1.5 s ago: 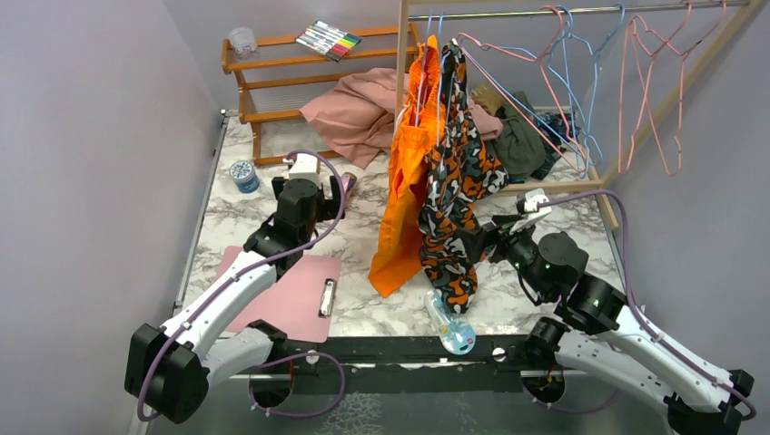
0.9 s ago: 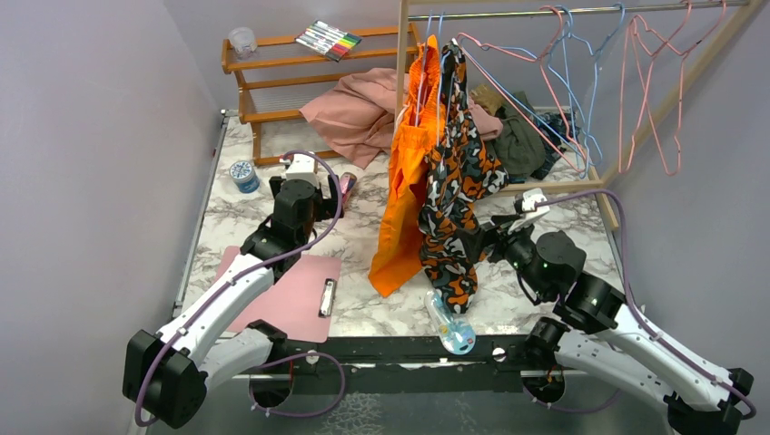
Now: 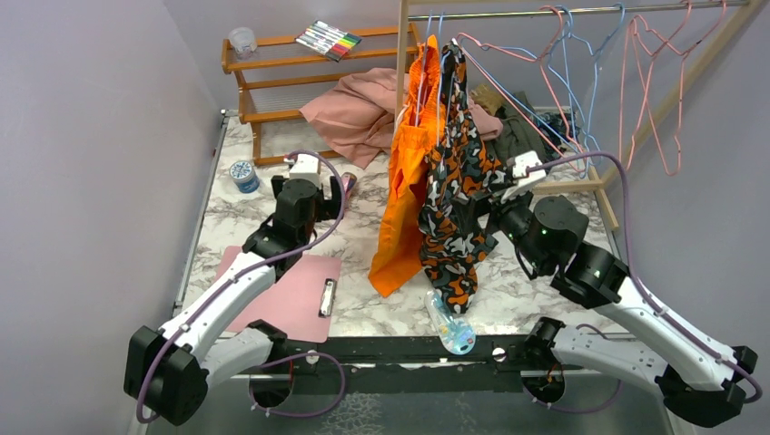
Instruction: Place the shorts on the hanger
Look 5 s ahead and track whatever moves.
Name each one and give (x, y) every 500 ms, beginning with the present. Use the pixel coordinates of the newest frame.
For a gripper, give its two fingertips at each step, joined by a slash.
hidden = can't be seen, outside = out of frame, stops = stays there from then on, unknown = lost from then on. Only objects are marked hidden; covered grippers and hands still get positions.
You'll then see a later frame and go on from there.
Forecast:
pink shorts: (383, 117) (383, 117) (383, 117) (383, 117) (383, 117) (383, 117) (383, 117) (371, 121) (335, 137) (298, 152) (293, 174)
robot's left gripper: (299, 193)/(336, 193) (306, 170)/(337, 159) (315, 159)/(336, 147) (312, 147)/(330, 141) (322, 147)/(336, 145) (332, 136)/(332, 136) (326, 131)/(326, 131) (311, 109)/(311, 109) (279, 64)/(279, 64) (246, 15)/(246, 15) (248, 6)/(248, 6)
robot's right gripper: (454, 198)/(489, 184) (455, 222)/(486, 210) (450, 232)/(479, 218) (451, 227)/(481, 211) (447, 225)/(476, 207) (445, 225)/(475, 206) (455, 226)/(484, 207) (454, 229)/(483, 209) (453, 226)/(481, 206) (450, 225)/(478, 203) (448, 230)/(473, 203)

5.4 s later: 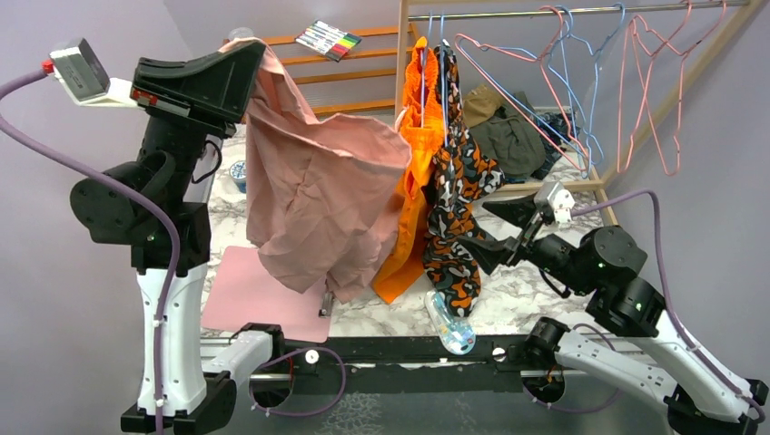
pink shorts: (322, 189) (330, 216) (333, 232) (336, 243) (338, 250) (338, 253) (346, 267) (348, 288) (345, 300) (347, 304) (355, 310)
robot's left gripper: (255, 34)/(255, 34) (315, 95)/(315, 95) (328, 140)/(328, 140) (345, 193)/(345, 193) (337, 216)/(337, 216) (333, 226)/(334, 227) (311, 221)/(335, 231) (303, 237)/(331, 223) (276, 229)/(307, 210) (292, 259)/(322, 242) (319, 268)/(341, 260)
robot's right gripper: (457, 235)/(480, 204) (452, 245)/(472, 212) (427, 254)/(434, 220) (389, 238)/(397, 206) (347, 269)/(354, 235) (345, 244)/(347, 241) (381, 294)/(381, 294) (413, 349)/(413, 349) (420, 375)/(420, 375) (422, 376)/(422, 376) (423, 382)/(415, 361)

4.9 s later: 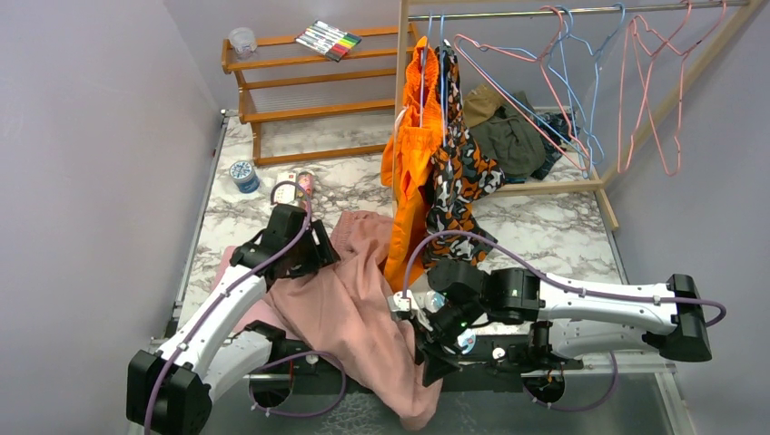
pink shorts: (354, 310) (359, 312) (349, 288) (341, 273) (344, 291) (346, 294) (348, 298) (349, 300) (350, 300) (352, 303) (357, 309)
robot's left gripper: (317, 266)/(339, 257) (332, 256)/(332, 256) (314, 173)/(314, 173) (345, 232)/(345, 232) (348, 241)/(348, 241) (347, 254)/(347, 254) (343, 266)/(343, 266) (341, 269)/(341, 269) (340, 270)/(341, 272) (306, 243)/(331, 259) (317, 259)/(343, 249)
robot's right gripper: (424, 384)/(417, 365) (412, 352)/(408, 325) (394, 291)/(398, 260) (403, 282)/(410, 252) (375, 289)/(385, 263) (353, 261)/(370, 232) (349, 250)/(362, 223) (344, 260)/(349, 239) (340, 264)/(340, 262) (376, 276)/(376, 276) (410, 340)/(410, 340)

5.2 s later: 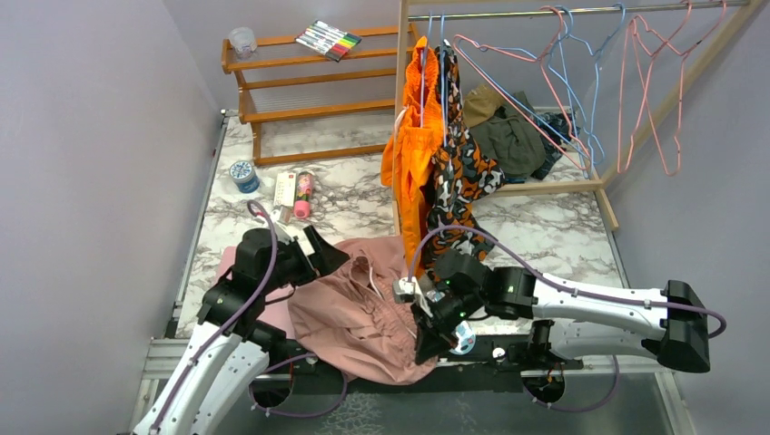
pink shorts: (360, 312) (361, 314) (361, 315) (359, 310) (351, 290) (348, 286) (349, 283) (350, 282) (353, 277) stops
robot's left gripper: (323, 265)/(348, 256) (337, 268)/(362, 263) (348, 274)/(360, 273) (359, 246)/(359, 246) (351, 228)/(351, 228) (364, 217)/(364, 217) (369, 217)/(369, 217) (368, 209)/(368, 209) (352, 197)/(375, 225) (324, 234)/(343, 245) (350, 236)/(373, 247)
robot's right gripper: (416, 361)/(416, 361) (414, 362)/(414, 362) (414, 358)/(414, 358) (414, 357)/(412, 333) (401, 272)/(408, 235) (360, 240)/(375, 204) (362, 223)/(378, 191) (367, 210)/(371, 204) (390, 193)/(390, 193) (414, 184)/(414, 184) (395, 184)/(395, 184)

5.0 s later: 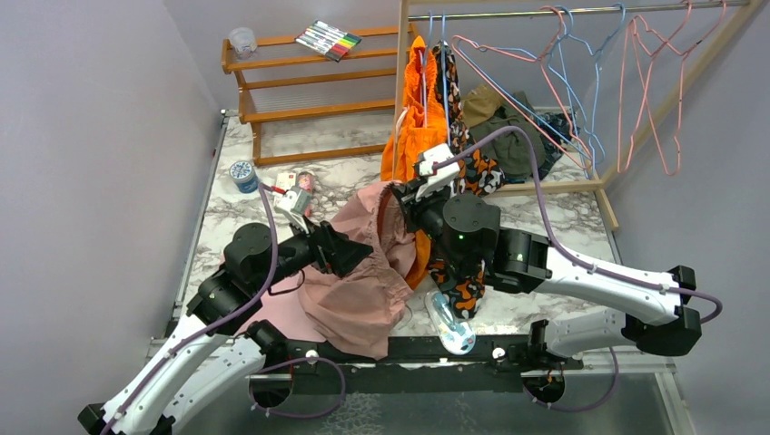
pink shorts: (359, 274) (357, 275) (355, 276) (360, 267) (372, 249) (388, 267) (395, 298) stops
robot's left gripper: (350, 237)/(373, 247) (350, 238)/(375, 251) (358, 242)/(371, 247) (316, 206)/(316, 206) (309, 178)/(309, 178) (358, 200)/(358, 200) (369, 242)/(371, 244) (358, 246)/(380, 256) (347, 235)/(367, 244) (370, 263)/(382, 270) (366, 260)/(389, 268)
robot's right gripper: (396, 184)/(396, 184) (388, 185)/(388, 185) (382, 185)/(382, 185) (401, 194)/(401, 194) (440, 224)/(440, 224) (453, 244)/(453, 244) (434, 250)/(434, 250) (440, 240)/(440, 240) stops

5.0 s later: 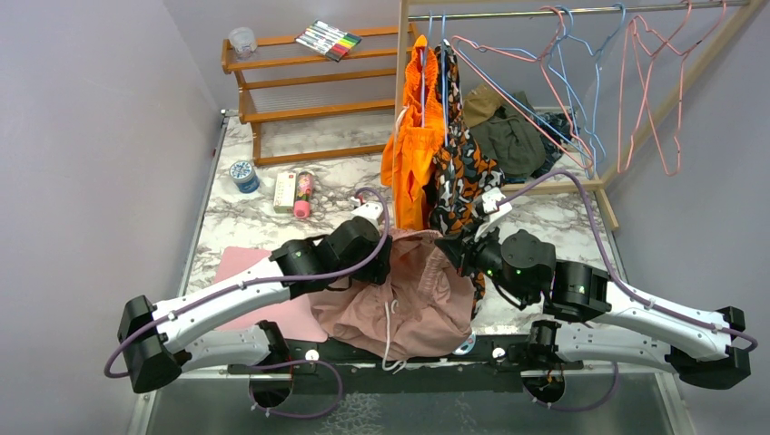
pink shorts: (393, 296) (393, 296) (393, 296) (392, 295) (387, 292) (384, 289) (384, 288) (384, 288) (383, 284) (375, 271) (348, 270)
robot's left gripper: (366, 260)/(389, 268) (367, 250)/(394, 255) (372, 250)/(383, 251) (364, 242)/(364, 242) (342, 232)/(342, 232) (336, 226)/(336, 226) (348, 221)/(348, 221) (347, 219)/(347, 219) (345, 219)/(345, 219) (314, 201)/(314, 201) (279, 196)/(279, 196)
robot's right gripper: (438, 238)/(438, 238) (439, 238)/(439, 238) (439, 238)/(439, 238) (434, 245)/(434, 245) (412, 260)/(414, 258) (417, 271)/(429, 255) (408, 285)/(422, 270) (406, 280)/(427, 266) (413, 269)/(426, 263) (432, 238)/(432, 238) (376, 268)/(376, 267)

